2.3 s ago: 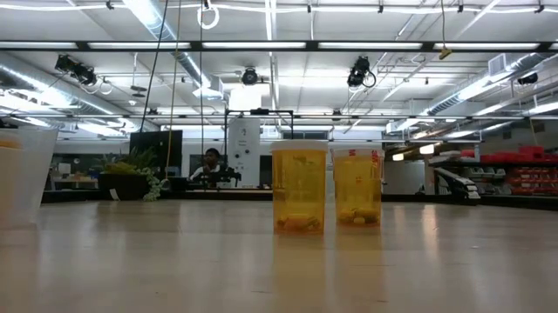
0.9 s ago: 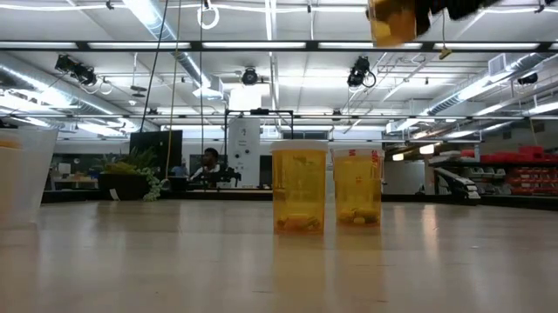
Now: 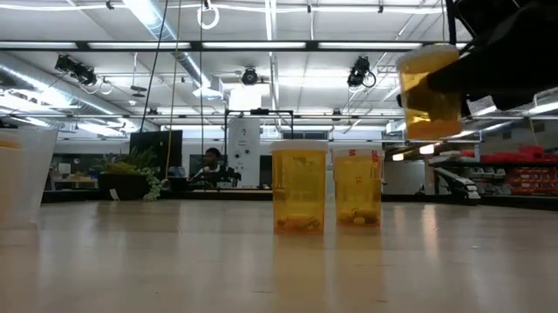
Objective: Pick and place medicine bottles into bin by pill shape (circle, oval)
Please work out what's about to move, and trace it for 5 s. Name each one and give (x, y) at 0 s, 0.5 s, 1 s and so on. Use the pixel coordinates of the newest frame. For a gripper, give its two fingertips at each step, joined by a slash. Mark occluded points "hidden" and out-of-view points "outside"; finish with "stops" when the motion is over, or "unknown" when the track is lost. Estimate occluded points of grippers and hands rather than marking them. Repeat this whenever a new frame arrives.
amber bottle with round orange pills: (431, 93) (412, 124) (358, 161) (349, 178) (344, 188) (344, 188) (344, 188) (344, 188) (343, 188) (343, 188) (340, 181)
robot's left gripper: outside outside (247, 0)/outside outside outside outside (303, 51)/outside (370, 72)/(387, 36) (363, 118)/(362, 95) (360, 129)/(340, 113) (359, 157)/(323, 172)
robot's right gripper: (426, 88)/(399, 104) (416, 115)/(376, 131) (357, 153)/(319, 162) (344, 184)/(307, 187) (367, 180)/(321, 181) (433, 96)/(390, 103) (444, 67)/(411, 78) (454, 65)/(426, 77) (459, 57)/(429, 69) stops

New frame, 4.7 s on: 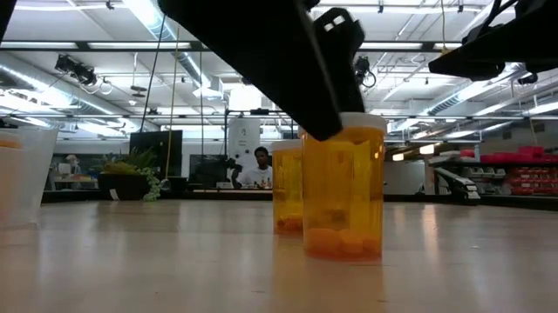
amber bottle with round orange pills: (343, 188) (338, 177) (333, 165) (198, 136) (64, 106) (27, 30) hidden hidden hidden hidden hidden
robot's left gripper: (360, 140)/(329, 135) (362, 155)/(334, 167) (347, 139)/(323, 141) (199, 100)/(140, 76) (103, 103)/(23, 88) (79, 43)/(10, 20) outside outside outside outside outside

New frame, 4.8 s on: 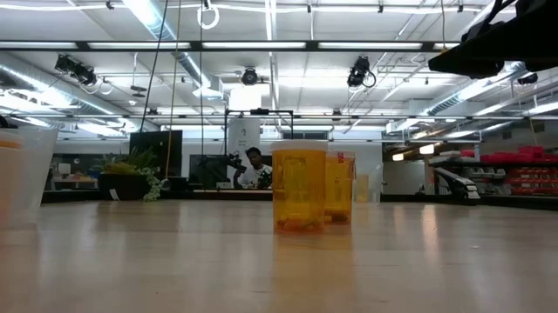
robot's left gripper: outside outside outside outside outside outside outside outside (27, 54)/outside (203, 119)/(191, 103) (257, 175)/(254, 173)

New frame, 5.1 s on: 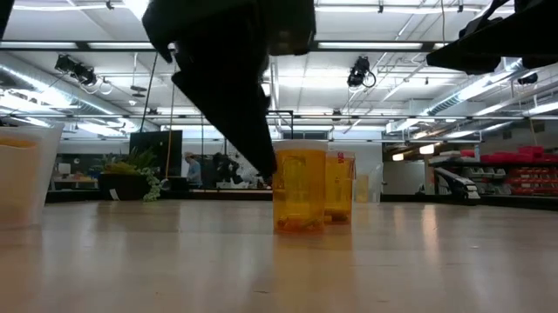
amber bottle with plain white cap: (299, 187) (299, 187) (281, 186) (165, 168) (73, 75) hidden hidden hidden hidden hidden hidden
amber bottle with red-printed tape: (330, 184) (340, 184) (346, 184) stops
robot's left gripper: (270, 175)/(270, 172) (310, 176)/(319, 174) (308, 177)/(314, 176) (177, 153)/(160, 136) (93, 79)/(62, 34) outside outside outside outside outside (190, 121)/(190, 92)

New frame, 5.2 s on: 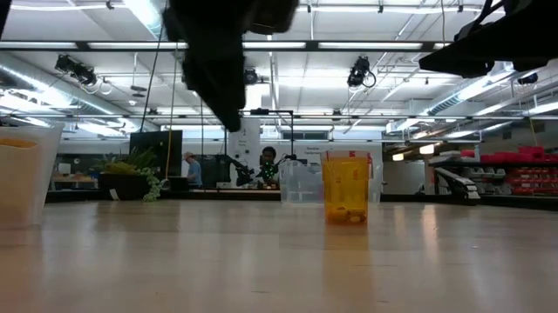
amber bottle with red-printed tape: (346, 184) (346, 184) (346, 184) (347, 184) (343, 183) (276, 161) (201, 116) (101, 57) (0, 23) hidden hidden
robot's left gripper: (236, 130)/(242, 110) (282, 172)/(292, 158) (342, 182)/(358, 173) (345, 185)/(356, 181) (345, 184)/(354, 180) (284, 165)/(284, 156) (210, 124)/(198, 112) (123, 72)/(97, 59) outside outside outside

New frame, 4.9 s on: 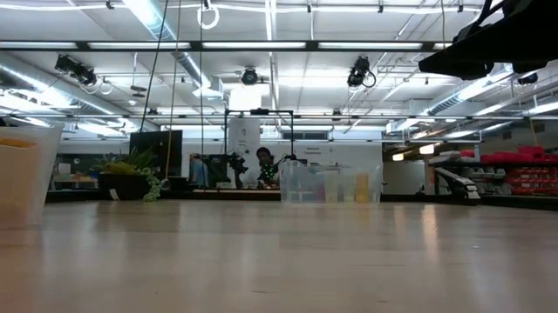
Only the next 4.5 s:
robot's left gripper: outside outside outside (18, 61)/(1, 38) (195, 37)/(187, 12) (200, 5)/outside (158, 9)/(157, 9) (149, 16)/(149, 15) (131, 4)/(131, 4) (105, 23)/(104, 23)
robot's right gripper: (444, 58)/(418, 70) (440, 60)/(415, 71) (443, 59)/(417, 71) (444, 38)/(413, 49) (435, 54)/(414, 65) (433, 62)/(418, 72) (437, 69)/(422, 80) (427, 77)/(417, 91) stops

